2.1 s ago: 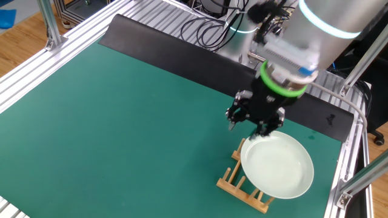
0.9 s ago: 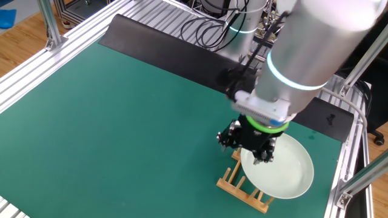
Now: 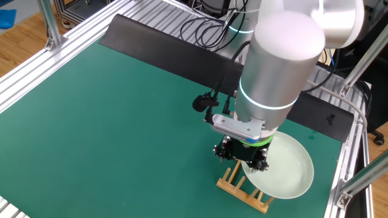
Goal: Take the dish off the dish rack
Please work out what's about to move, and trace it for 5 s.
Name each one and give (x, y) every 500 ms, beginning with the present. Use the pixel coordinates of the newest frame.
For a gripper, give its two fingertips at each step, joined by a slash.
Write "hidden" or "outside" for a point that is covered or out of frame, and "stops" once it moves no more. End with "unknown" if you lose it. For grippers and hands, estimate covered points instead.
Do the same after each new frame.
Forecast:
pale green dish: (277, 165) (277, 165) (275, 165) (273, 167) (272, 169) (271, 171) (260, 165) (249, 162) (246, 162) stops
black robot gripper: (221, 161)/(252, 172) (225, 162)/(250, 171) (231, 163)/(244, 167) (233, 162)/(241, 164) (234, 160)/(240, 161) (235, 157)/(239, 159) (227, 151)/(231, 152) (215, 148)/(219, 149) (212, 147)/(216, 148) stops

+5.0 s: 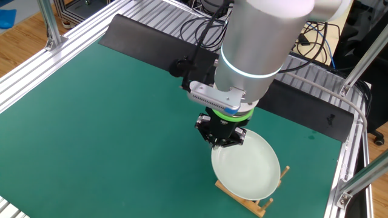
pale green dish: (246, 164) (236, 162) (215, 159) (199, 153) (189, 148) (178, 145) (176, 151) (177, 155) (171, 162) (166, 167) (166, 167)
wooden dish rack: (250, 181) (249, 181) (243, 181) (239, 181) stops
black robot gripper: (212, 148)/(216, 150) (202, 146)/(207, 147) (182, 141)/(186, 143) (166, 135)/(170, 137) (155, 129)/(160, 131) (145, 126)/(150, 128) (144, 133)/(148, 135) (145, 137)/(149, 139) (143, 136)/(152, 140) stops

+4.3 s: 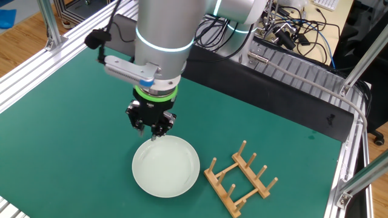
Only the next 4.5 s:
black robot gripper: (141, 135)/(153, 140) (143, 134)/(152, 138) (145, 134)/(152, 136) (147, 133)/(151, 135) (147, 133)/(151, 134) (147, 133)/(151, 135) (153, 132)/(157, 133) (168, 127)/(172, 129) (183, 122)/(187, 124) (189, 121)/(193, 122)

